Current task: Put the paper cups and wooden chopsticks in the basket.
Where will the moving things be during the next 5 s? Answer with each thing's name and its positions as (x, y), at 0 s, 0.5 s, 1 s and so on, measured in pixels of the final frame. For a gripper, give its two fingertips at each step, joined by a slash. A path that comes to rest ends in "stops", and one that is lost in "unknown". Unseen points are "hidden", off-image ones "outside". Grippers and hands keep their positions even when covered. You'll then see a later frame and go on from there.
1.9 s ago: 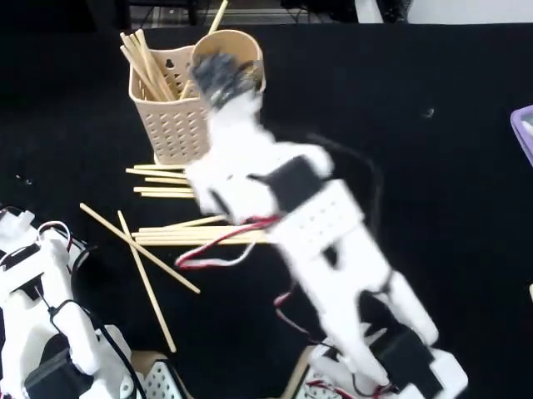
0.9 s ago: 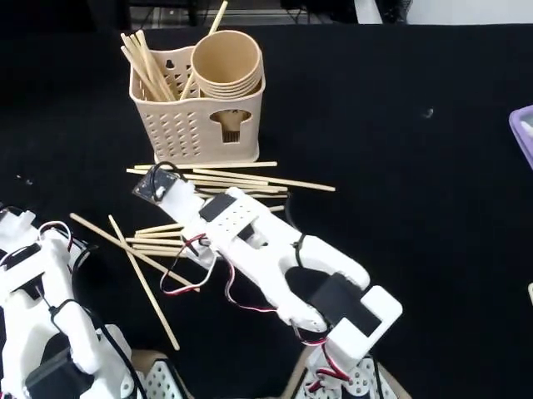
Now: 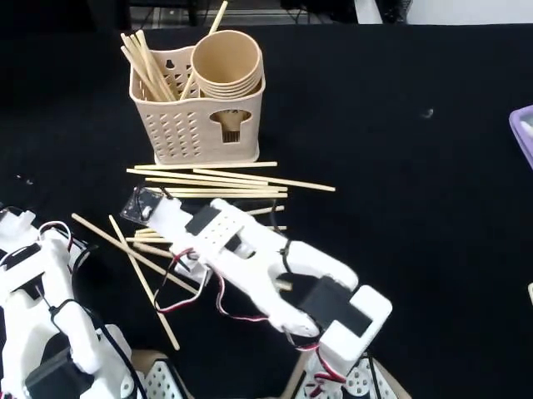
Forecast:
wooden chopstick: (212, 265) (183, 196) (155, 126) (127, 57) (132, 45) (133, 27) (160, 42) (162, 81) stops
wooden chopstick: (215, 268) (186, 199) (157, 130) (127, 61) (131, 48) (131, 29) (158, 44) (158, 83) stops
wooden chopstick: (200, 58) (200, 58) (200, 58) (200, 58) (200, 58) (200, 58) (200, 58) (194, 81) stops
right gripper: (198, 268)/(202, 259) (172, 198)/(180, 190) (147, 129)/(157, 121) (121, 60)/(135, 52) (120, 30)/(135, 25) (115, 0)/(131, 0) (152, 30)/(171, 20) (167, 48)/(190, 37) (208, 98)/(232, 88) (200, 226)/(213, 208) (203, 244)/(213, 226)

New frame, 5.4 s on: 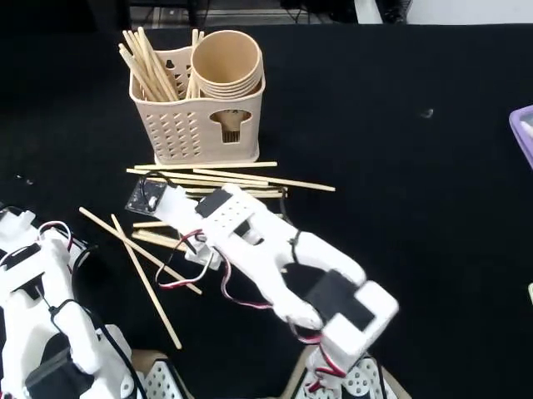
wooden chopstick: (197, 177) (197, 177) (197, 177) (197, 177) (197, 177) (197, 177) (197, 177) (197, 177) (197, 177) (197, 177) (195, 190)
wooden chopstick: (210, 249) (210, 250) (213, 242) (203, 188) (174, 81) (169, 42) (186, 66) (195, 80) (195, 80) (195, 80) (191, 82)
wooden chopstick: (205, 254) (205, 254) (209, 246) (199, 191) (169, 82) (164, 42) (180, 67) (188, 81) stops
right gripper: (205, 258)/(213, 241) (199, 255)/(207, 239) (197, 246)/(203, 236) (193, 193)/(200, 184) (160, 66)/(178, 59) (152, 19)/(173, 14) (209, 49)/(233, 45) (286, 132)/(310, 130) (309, 183)/(331, 181) (297, 181)/(319, 180) (290, 189)/(310, 186)

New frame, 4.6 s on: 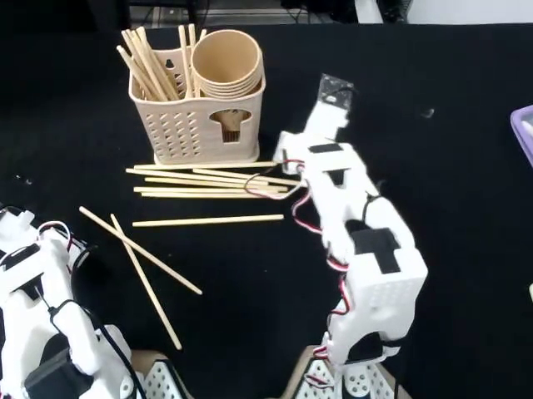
beige plastic basket: (198, 106) (193, 110) (188, 114) (183, 116) stops
stack of paper cups: (227, 76) (221, 82) (215, 87) (210, 91) stops
wooden chopstick: (206, 165) (207, 171) (209, 177) (210, 182) (210, 182) (211, 183) stops
wooden chopstick: (197, 177) (195, 193) (193, 209) (190, 223) (180, 234) (176, 239) (175, 240) stops
wooden chopstick: (264, 180) (267, 192) (269, 205) (272, 215) (272, 215) (272, 217) (274, 220) stops
wooden chopstick: (217, 185) (217, 193) (217, 201) (217, 207) stops
wooden chopstick: (206, 190) (205, 197) (205, 205) (205, 210) (205, 210) (205, 211) (204, 211) (204, 212) (204, 212) (199, 216) (194, 220)
wooden chopstick: (214, 195) (213, 202) (213, 210) (212, 215) (212, 215) (212, 216) (211, 218) (211, 219) (211, 219) (208, 226) (205, 232)
wooden chopstick: (208, 220) (208, 223) (208, 226) (208, 228) (208, 228) (208, 228) (208, 230) (208, 231) (208, 231) (208, 234) (209, 239)
wooden chopstick: (195, 80) (190, 83) (184, 86) (180, 88) stops
wooden chopstick: (188, 81) (184, 84) (179, 86) stops
wooden chopstick: (158, 83) (154, 84) (151, 85) stops
wooden chopstick: (192, 85) (187, 88) (182, 91) (178, 94) stops
right gripper: (295, 180)/(316, 179) (288, 191)/(308, 188) (282, 203)/(300, 197) (275, 210)/(292, 203) (270, 201)/(287, 202) (269, 208)/(285, 208) (270, 230)/(285, 221) (268, 250)/(282, 233) (252, 261)/(266, 240) (245, 262)/(258, 242) (244, 261)/(256, 242)

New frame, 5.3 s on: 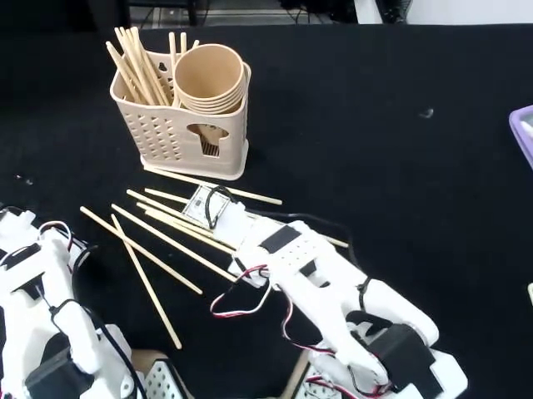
wooden chopstick: (194, 220) (196, 214) (196, 214) (196, 213) stops
wooden chopstick: (205, 233) (208, 225) (208, 225) (211, 229) (214, 232) (217, 236) (213, 240) (209, 245) (178, 189) (151, 76) (146, 47)
wooden chopstick: (212, 242) (212, 243) (212, 243) (212, 244) (212, 246) (212, 248) (210, 248) (207, 249) (177, 193) (147, 77) (140, 47)
right gripper: (247, 264)/(259, 243) (247, 264)/(261, 238) (243, 260)/(257, 234) (243, 263)/(255, 241) (243, 266)/(253, 247) (242, 269)/(251, 253) (240, 268)/(247, 256) (239, 269)/(245, 261) (223, 226)/(230, 217) (156, 99)/(170, 90) (137, 53)/(151, 45)

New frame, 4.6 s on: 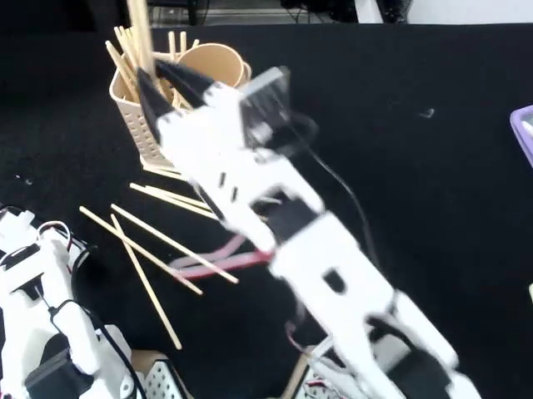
wooden chopstick: (147, 52) (146, 46) (145, 49) (142, 45) (133, 47) (123, 51) (114, 54) (136, 72) (149, 82) (151, 85) (151, 88)
wooden chopstick: (142, 52) (140, 46) (139, 49) (136, 45) (128, 47) (117, 52) (107, 56) (128, 94) (135, 104) stops
left gripper: (60, 268)/(67, 263) (60, 268)/(67, 263) (60, 268)/(67, 263) (60, 268)/(67, 263) (60, 268)/(67, 263) (60, 268)/(67, 263) (60, 268)/(67, 263) (60, 268)/(67, 263) (60, 268)/(67, 263) (70, 262)/(84, 256) (82, 255)/(106, 248)
right gripper: (140, 70)/(157, 61) (136, 48)/(150, 42) (136, 56)/(150, 49) (129, 32)/(145, 26) (121, 39)/(137, 33) (116, 62)/(133, 53) (112, 72)/(132, 60) (109, 59)/(128, 49) (142, 82)/(161, 68) (200, 135)/(219, 124) (262, 194)/(281, 185)

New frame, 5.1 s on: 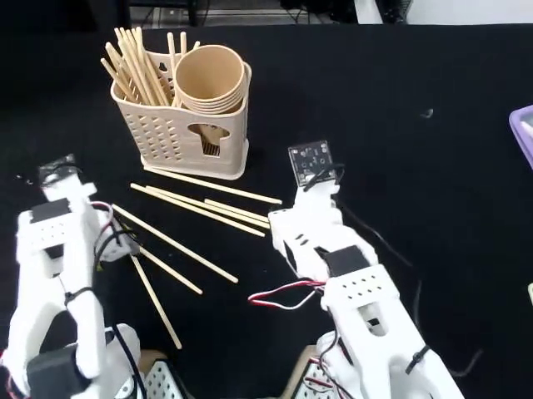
wooden chopstick: (141, 250) (139, 254) (122, 254) (90, 251) (70, 255) (50, 259) (33, 249) (18, 218) (14, 160) (68, 65) (117, 39)
wooden chopstick: (147, 281) (146, 280) (131, 275) (101, 268) (80, 267) (60, 265) (41, 251) (26, 217) (21, 159) (75, 69) (123, 44)
left gripper: (85, 254)/(110, 246) (111, 256)/(131, 249) (112, 255)/(127, 249) (81, 252)/(92, 246) (57, 251)/(67, 244) (34, 250)/(43, 243) (20, 249)/(28, 242) outside outside (42, 26)/(54, 21) (102, 9)/(118, 8)

